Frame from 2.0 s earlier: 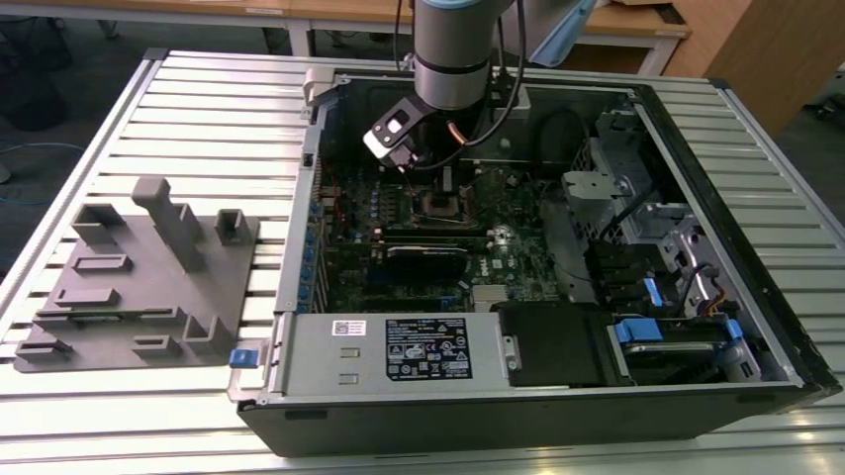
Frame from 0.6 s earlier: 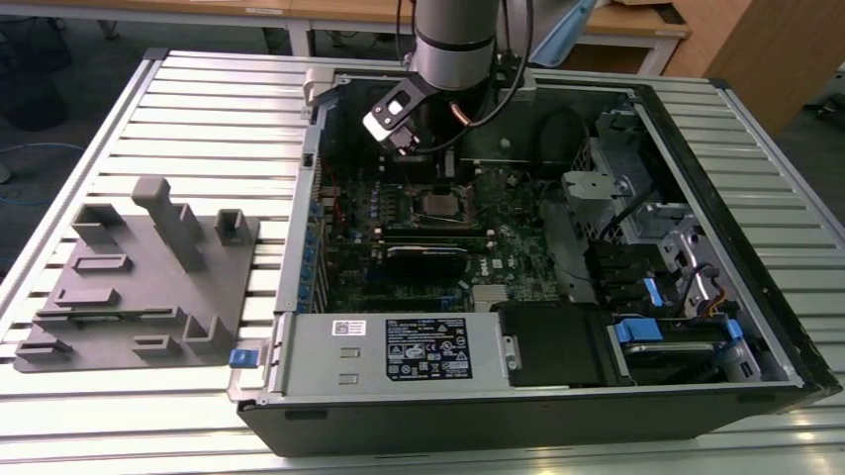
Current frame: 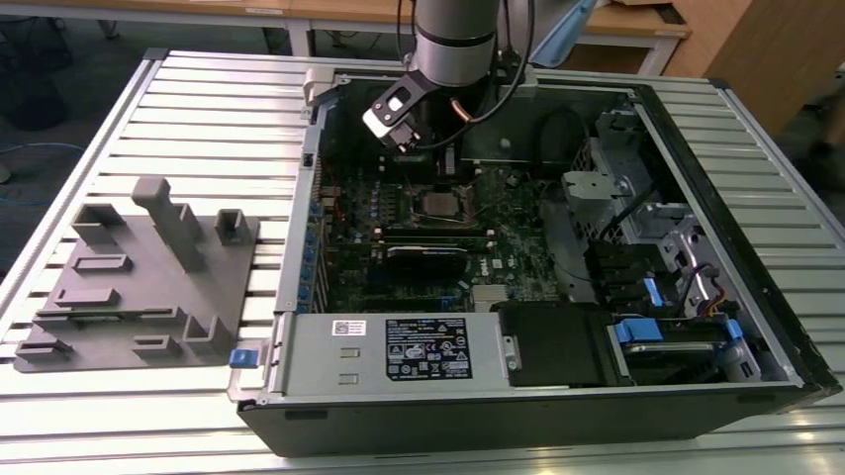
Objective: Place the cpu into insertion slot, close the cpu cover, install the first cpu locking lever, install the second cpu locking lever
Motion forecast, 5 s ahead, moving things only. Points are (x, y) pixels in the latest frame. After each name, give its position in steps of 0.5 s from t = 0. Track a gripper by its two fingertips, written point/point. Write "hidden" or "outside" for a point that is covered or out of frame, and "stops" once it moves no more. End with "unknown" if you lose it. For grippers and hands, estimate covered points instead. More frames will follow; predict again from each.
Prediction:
gripper: (444, 200)/(444, 199) (444, 200)/(444, 199) (444, 199)/(444, 198) (445, 192)/(445, 192) (446, 183)/(446, 182) stops

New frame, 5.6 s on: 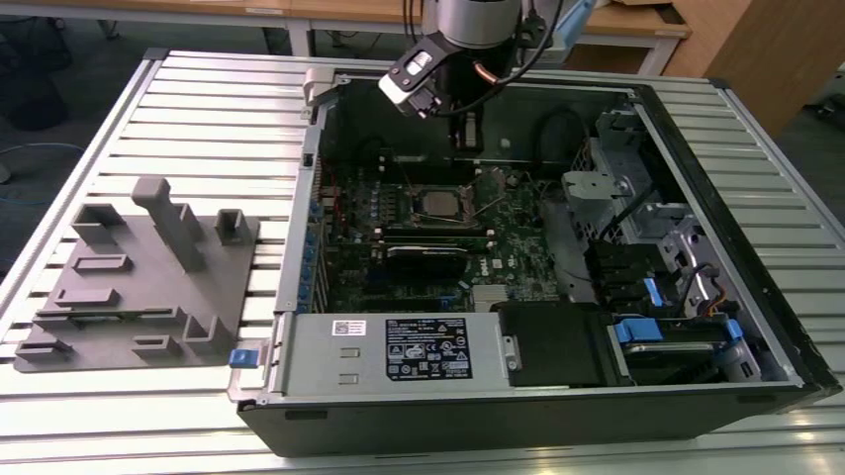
gripper: (458, 179)/(458, 179) (465, 179)/(465, 179) (473, 180)/(473, 179) (483, 180)/(483, 179) (493, 180)/(493, 179) (503, 180)/(502, 179) (511, 180)/(511, 180) (518, 180)/(518, 180) (519, 183)/(519, 182) (518, 187)/(518, 187) (516, 192)/(516, 192)

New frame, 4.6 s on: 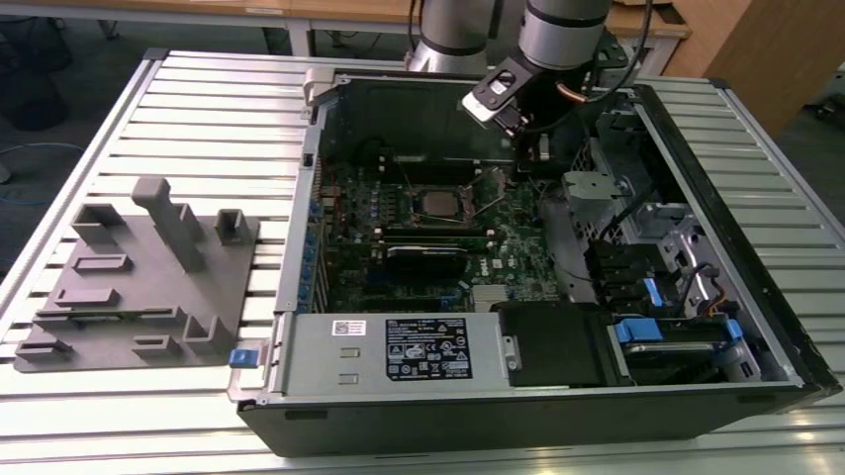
metal cpu socket cover: (487, 191) (487, 191) (487, 191) (487, 190) (485, 188) (477, 190) (467, 193) (457, 196) (448, 199) stops
gripper: (518, 188)/(518, 188) (516, 193)/(516, 192) (515, 194)/(515, 194) (512, 194)/(512, 194) (507, 194)/(507, 194) (497, 194)/(497, 194) (485, 194)/(485, 194) (473, 194)/(473, 194) (467, 194)/(467, 194) stops

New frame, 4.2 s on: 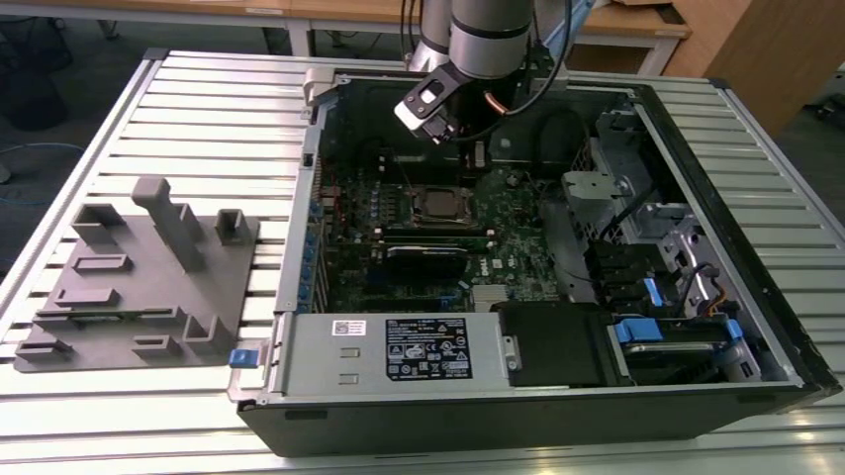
gripper: (467, 194)/(467, 194) (464, 194)/(464, 194) (460, 195)/(460, 194) (459, 195)/(459, 194) (453, 196)/(453, 196) (447, 199)/(447, 199) stops

